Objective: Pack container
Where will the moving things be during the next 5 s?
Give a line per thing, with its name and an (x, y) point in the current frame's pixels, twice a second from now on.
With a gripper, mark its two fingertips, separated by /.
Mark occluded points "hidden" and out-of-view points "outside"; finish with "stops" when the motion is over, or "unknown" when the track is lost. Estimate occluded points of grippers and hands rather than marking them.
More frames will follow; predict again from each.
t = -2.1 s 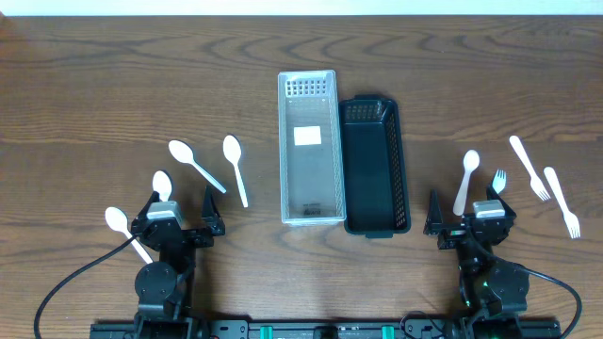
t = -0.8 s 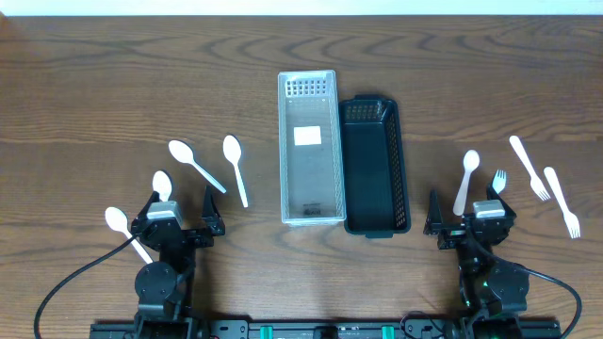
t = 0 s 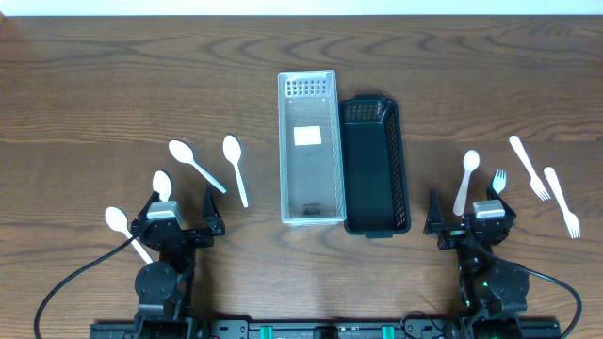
robot's left gripper: (158, 193)/(207, 188) (158, 194)/(207, 188) (158, 197)/(207, 191) (142, 175)/(197, 167) (150, 167)/(203, 160) stops
robot's right gripper: (433, 190)/(485, 186) (433, 190)/(485, 186) (431, 190)/(480, 189) (454, 174)/(506, 181) (462, 136)/(513, 149) (448, 156)/(492, 169) (441, 159)/(483, 171) (440, 164)/(480, 175) (448, 153)/(484, 165) (458, 158)/(475, 163) (461, 159)/(472, 162)

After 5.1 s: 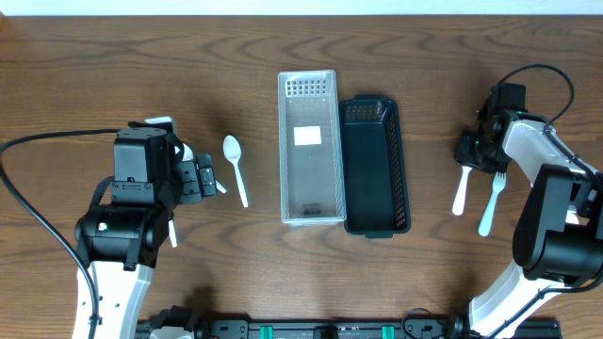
white plastic spoon: (464, 181) (422, 181) (380, 181) (367, 181) (363, 182) stops
pale blue plastic fork: (493, 202) hidden hidden hidden (493, 202) (493, 202) (493, 202) (489, 200) (485, 199) (422, 131) (391, 165)
robot's right gripper: (461, 159)/(472, 163) (433, 106)/(447, 108) (362, 150)/(374, 150) (355, 142)/(380, 141) (511, 100)/(552, 126) (482, 173)/(517, 199) (482, 173)/(513, 194) (492, 181)/(502, 188) (485, 179)/(493, 185) (416, 103)/(426, 104) (365, 149)/(374, 149)

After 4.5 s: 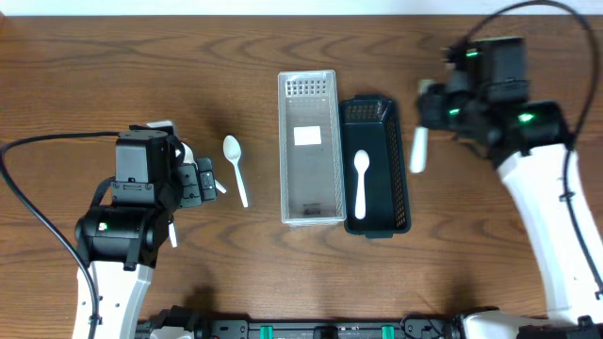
pale blue plastic fork: (422, 131) (391, 165) (382, 177) stops
white plastic fork: hidden (529, 169) (529, 169) (529, 169) (529, 169) (529, 169) (529, 170) (524, 170) (519, 170) (515, 165) (469, 121)
robot's right gripper: (416, 103)/(426, 104) (365, 149)/(374, 149) (363, 144)/(384, 145) (497, 94)/(546, 102) (516, 138)/(562, 148) (497, 157)/(539, 166) (496, 167)/(535, 175) (506, 172)/(529, 176) (512, 173)/(522, 175) (515, 172)/(518, 173) (477, 112)/(480, 112)

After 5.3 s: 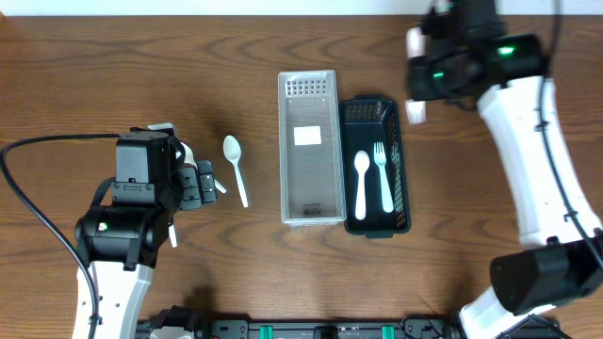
white plastic fork: (416, 76) (363, 147) (356, 157) stops
white plastic fork: hidden (562, 202) (562, 202) (562, 202) (562, 202) (562, 202) (562, 202) (562, 202) (562, 202) (560, 197) (557, 192)
robot's right gripper: (409, 84)/(412, 84) (360, 148)/(363, 148) (354, 155)/(373, 153) (467, 79)/(498, 89) (564, 138)/(599, 158) (553, 176)/(592, 191) (554, 195)/(597, 206) (560, 212)/(600, 220) (552, 221)/(588, 225) (561, 223)/(581, 225) (565, 222)/(575, 223)

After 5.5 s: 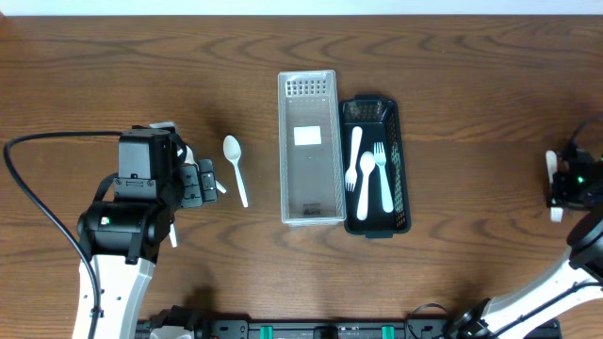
white plastic fork: (554, 186) (486, 141) (419, 102) (371, 158) (363, 164) stops
robot's left gripper: (152, 177)/(205, 170) (152, 177)/(205, 170) (152, 178)/(205, 172) (152, 178)/(205, 172) (153, 179)/(205, 172) (156, 182)/(208, 175) (178, 160)/(227, 153) (204, 143)/(247, 135) (215, 165)/(255, 156) (215, 174)/(255, 165) (214, 173)/(253, 165)
robot's right gripper: (551, 203)/(560, 205) (500, 125)/(510, 126) (407, 125)/(417, 126) (367, 178)/(378, 178) (354, 154)/(383, 151) (441, 80)/(497, 86) (462, 138)/(509, 153) (450, 148)/(496, 162) stops

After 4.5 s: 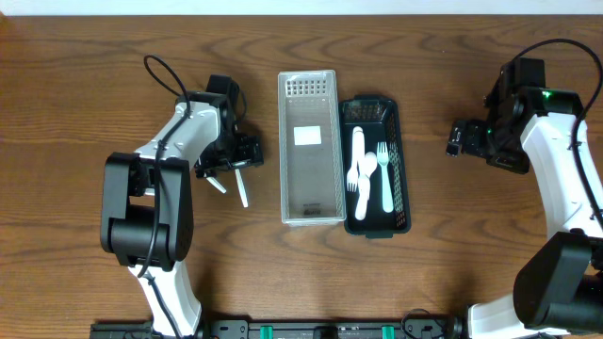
white plastic spoon: (236, 169) (236, 169) (236, 169) (236, 169) (235, 170) (235, 166) (269, 168) (304, 171) (311, 171) stops
robot's left gripper: (215, 174)/(255, 165) (214, 173)/(253, 165) (214, 175)/(253, 166) (224, 173)/(244, 168) (231, 171)/(236, 170) (235, 164)/(236, 164) (307, 119)/(309, 119) (309, 150)/(322, 153) (201, 111)/(243, 106) (157, 158)/(190, 134) (179, 173)/(209, 154)

